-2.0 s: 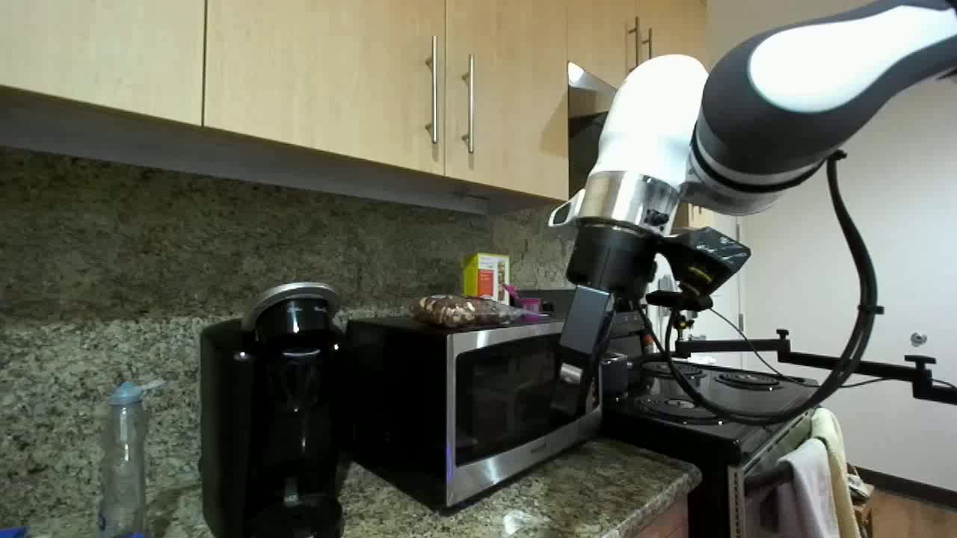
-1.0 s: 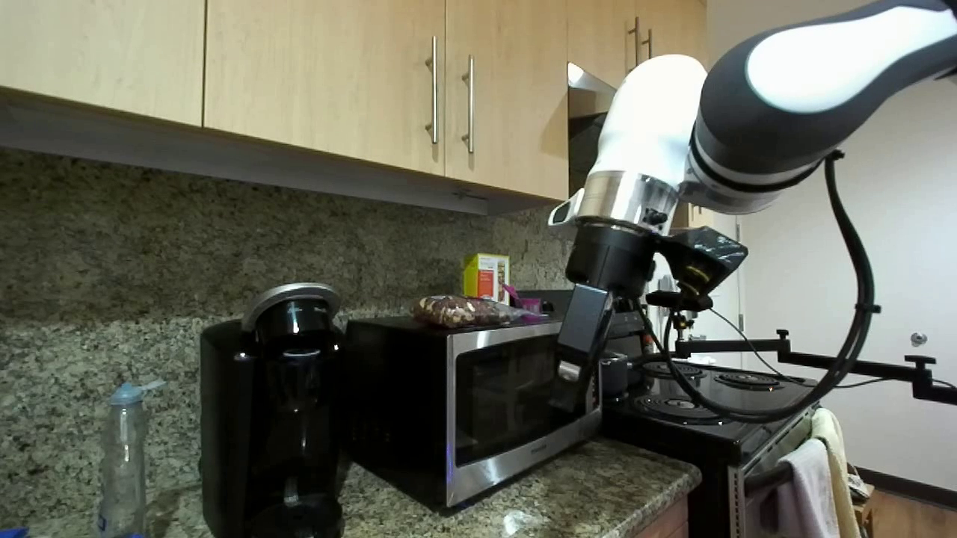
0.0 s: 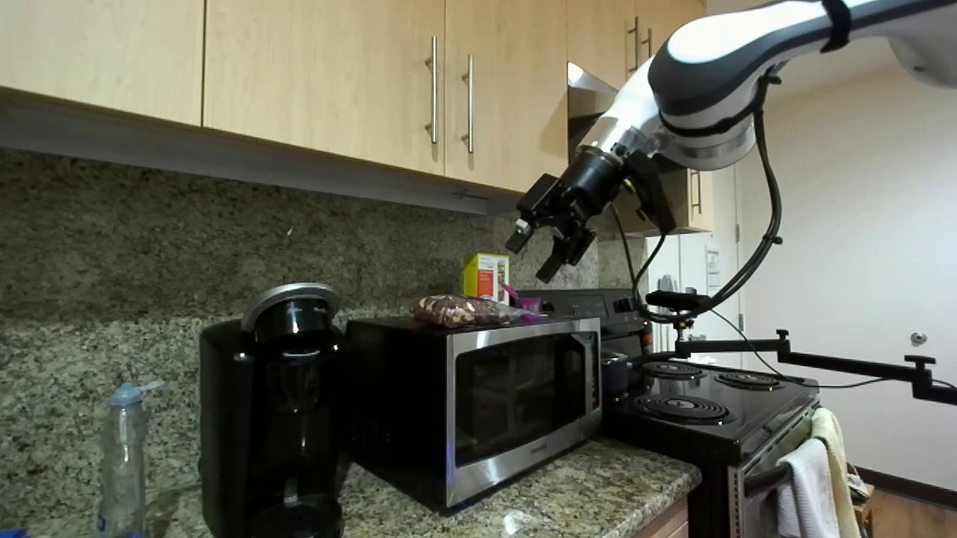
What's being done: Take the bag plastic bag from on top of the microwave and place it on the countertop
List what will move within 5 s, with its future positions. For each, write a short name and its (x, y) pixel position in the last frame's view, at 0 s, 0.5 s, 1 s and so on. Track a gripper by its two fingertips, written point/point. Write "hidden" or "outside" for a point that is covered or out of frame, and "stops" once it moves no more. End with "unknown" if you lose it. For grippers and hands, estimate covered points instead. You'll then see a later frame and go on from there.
gripper: (541, 280)/(512, 253) (534, 273)/(504, 247) (560, 285)/(531, 278) (564, 289)/(531, 286) (575, 273)/(545, 284) (584, 245)/(559, 267) (566, 249)/(551, 276) (542, 272)/(540, 303) (537, 269)/(545, 304) (534, 262)/(554, 297) (526, 268)/(546, 302)

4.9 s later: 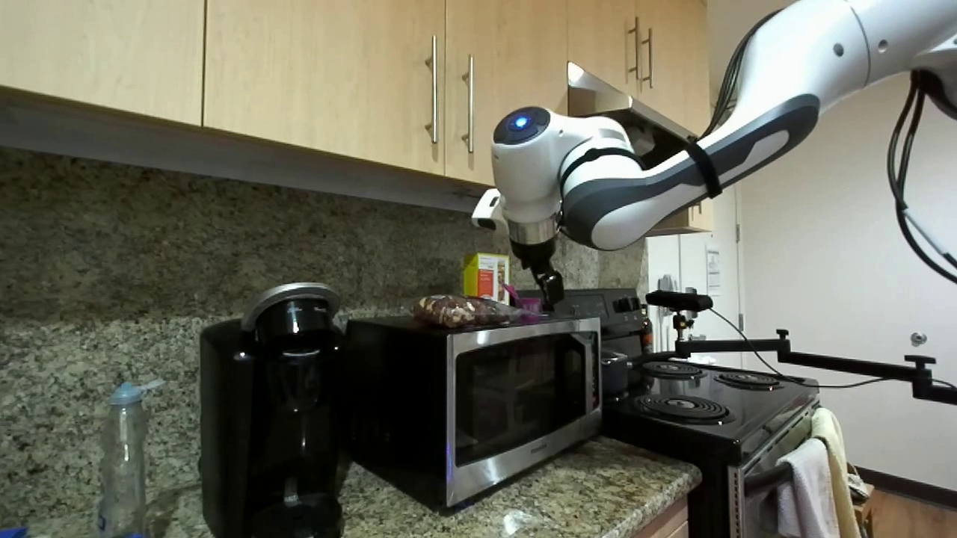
clear plastic bag of trail mix: (468, 311) (468, 311) (468, 311) (468, 311) (468, 311) (468, 311) (462, 311) (446, 309) (430, 307) (416, 313) (413, 353)
gripper: (529, 267)/(549, 301) (517, 284)/(535, 318) (511, 289)/(528, 323) (511, 283)/(528, 317) (511, 279)/(529, 313) (504, 283)/(522, 318) (496, 292)/(508, 317) (497, 309)/(500, 315) (480, 275)/(482, 279) (440, 257)/(443, 261) (430, 294)/(433, 299)

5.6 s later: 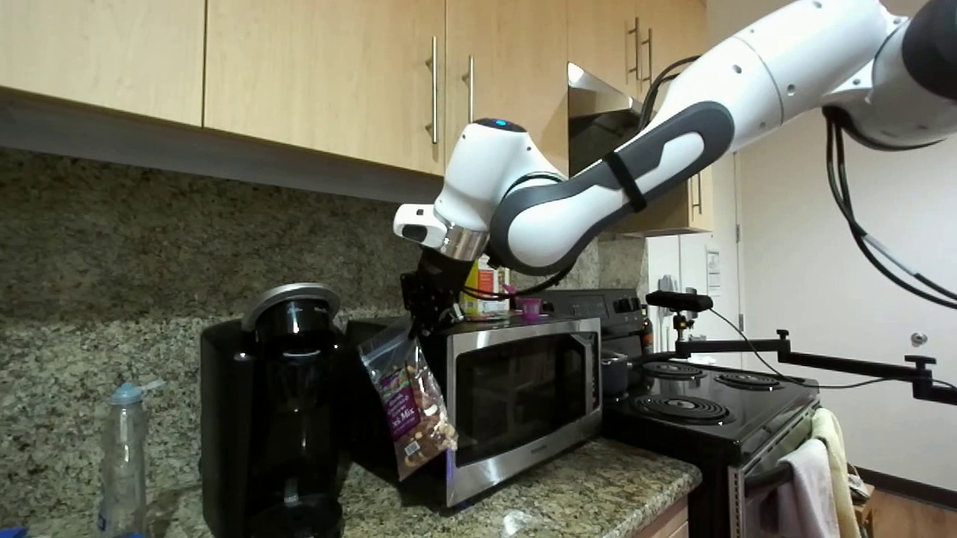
clear plastic bag of trail mix: (408, 400) (399, 457) (419, 456) stops
gripper: (415, 337)/(419, 340) (395, 368)/(398, 371) (404, 343)/(414, 351) (417, 302)/(447, 317) (449, 299)/(496, 321) (508, 292)/(557, 319) (513, 289)/(561, 317) (539, 348)/(586, 379) (601, 406)/(648, 441) (615, 404)/(657, 435) (679, 349)/(707, 365)

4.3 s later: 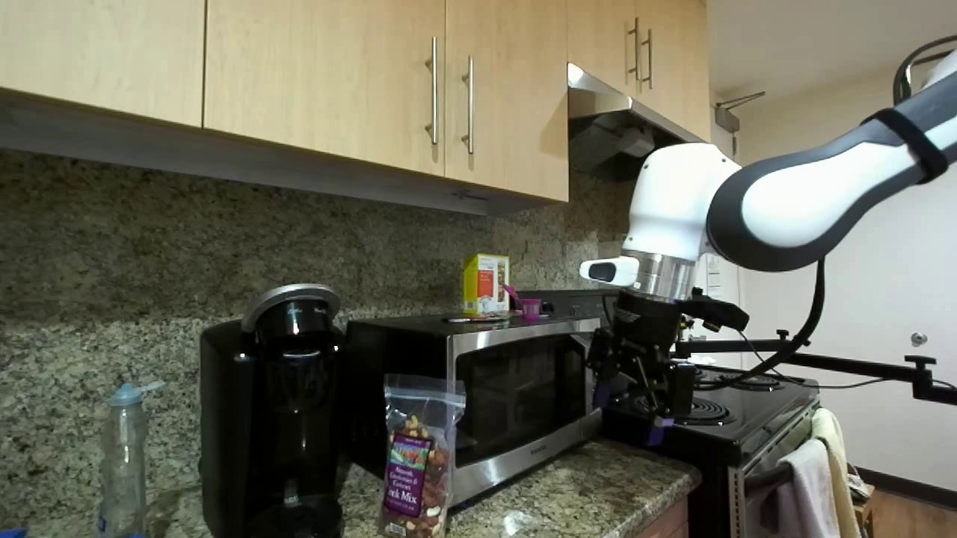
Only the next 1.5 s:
gripper: (602, 407)/(649, 441) (658, 367)/(692, 388) (700, 331)/(710, 341) (711, 323)/(692, 323)

